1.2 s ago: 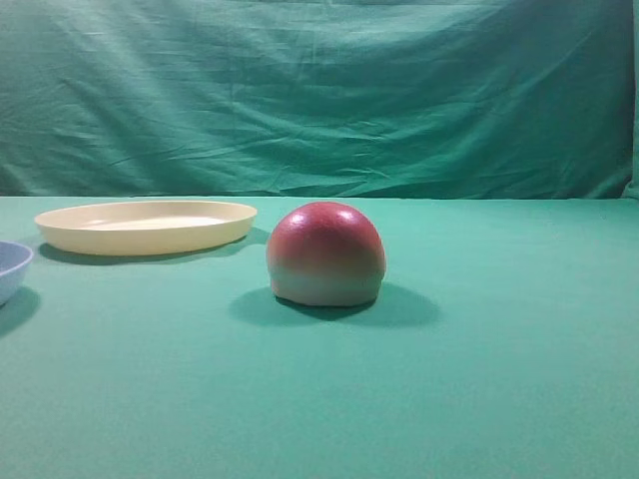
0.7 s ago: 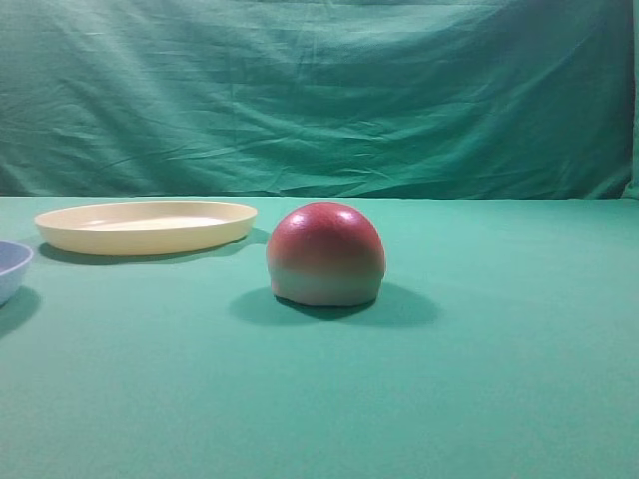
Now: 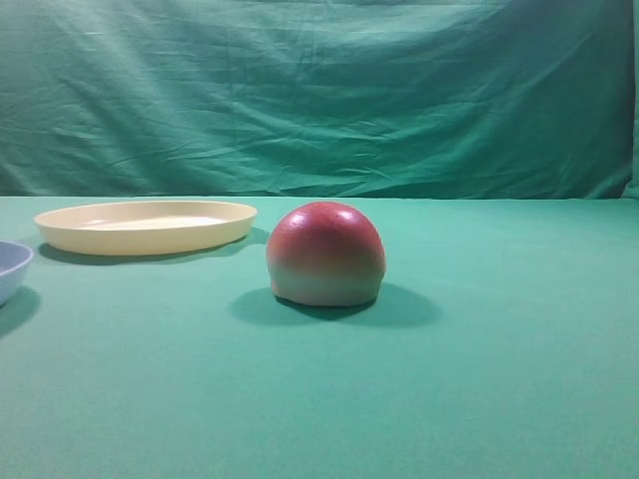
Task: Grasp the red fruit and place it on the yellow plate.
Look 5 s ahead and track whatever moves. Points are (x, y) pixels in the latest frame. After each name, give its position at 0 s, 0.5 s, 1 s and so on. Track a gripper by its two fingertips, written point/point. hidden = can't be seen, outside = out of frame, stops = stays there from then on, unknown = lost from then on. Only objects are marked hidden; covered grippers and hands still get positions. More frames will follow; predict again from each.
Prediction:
red fruit: (326, 253) (326, 253) (326, 253) (326, 253) (326, 253) (326, 253) (326, 253) (335, 251) (280, 125) (183, 72) (154, 113)
black robot gripper: outside outside outside outside outside (363, 94)/(390, 101) (309, 169)/(388, 172) (302, 267)/(383, 249) (250, 153)/(311, 133) (151, 88)/(206, 78) outside

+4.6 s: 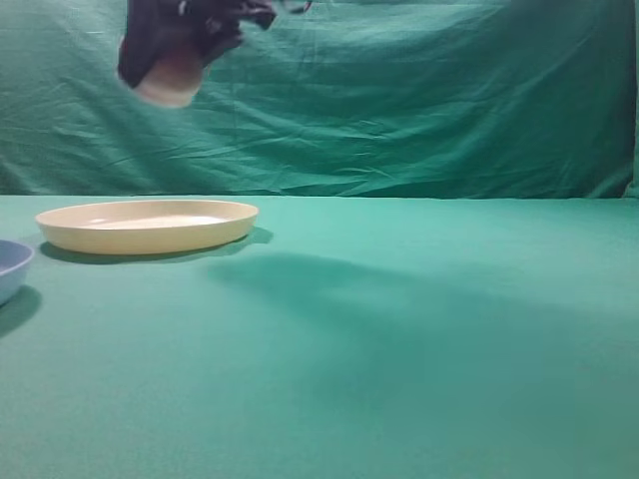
red fruit: (162, 68) (152, 124) (142, 181) (137, 213) stops

